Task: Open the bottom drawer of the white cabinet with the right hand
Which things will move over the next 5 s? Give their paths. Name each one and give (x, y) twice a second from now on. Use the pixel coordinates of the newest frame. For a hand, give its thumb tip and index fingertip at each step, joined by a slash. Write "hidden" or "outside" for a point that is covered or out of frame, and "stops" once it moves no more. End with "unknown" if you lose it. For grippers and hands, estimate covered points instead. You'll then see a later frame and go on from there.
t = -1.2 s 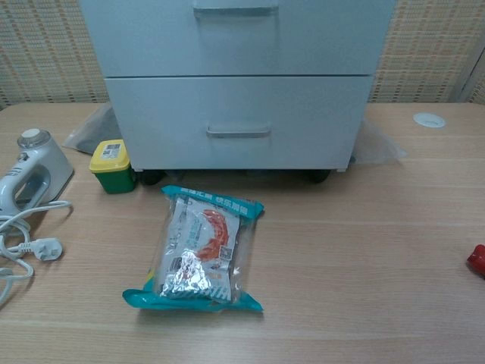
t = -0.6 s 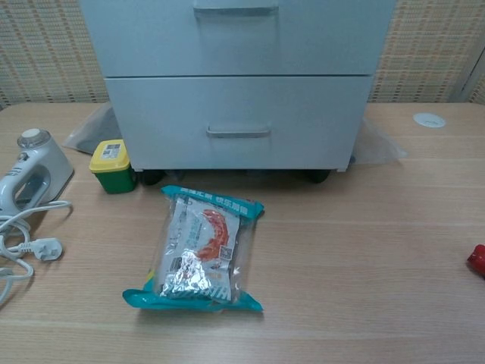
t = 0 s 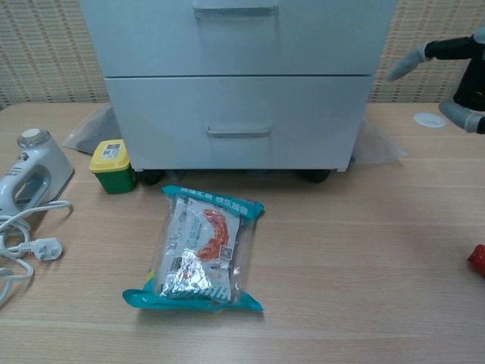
white drawer with handle: (239, 121) (239, 121) (239, 121) (239, 121) (239, 123) (239, 130) (238, 138) (238, 144) (238, 150) (238, 155) (238, 160)
right robot hand: (441, 106)/(388, 77) (353, 126)/(308, 106) (310, 143)/(271, 127) (294, 145)/(260, 130) (290, 151)/(257, 133) (292, 165)/(256, 146) (293, 181)/(254, 161) (294, 194)/(252, 174) (300, 206)/(254, 185) (307, 219)/(257, 197) (316, 226)/(261, 202)

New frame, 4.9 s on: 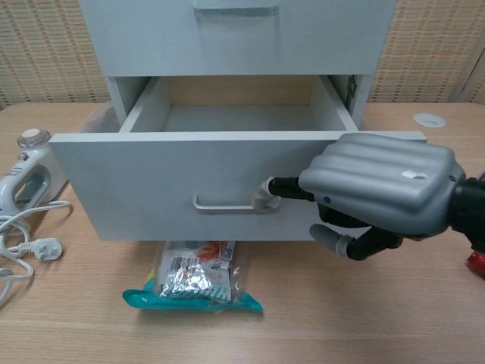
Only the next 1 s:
right robot hand: (311, 230)/(258, 207) (336, 213)/(272, 180) (482, 115)/(403, 58)

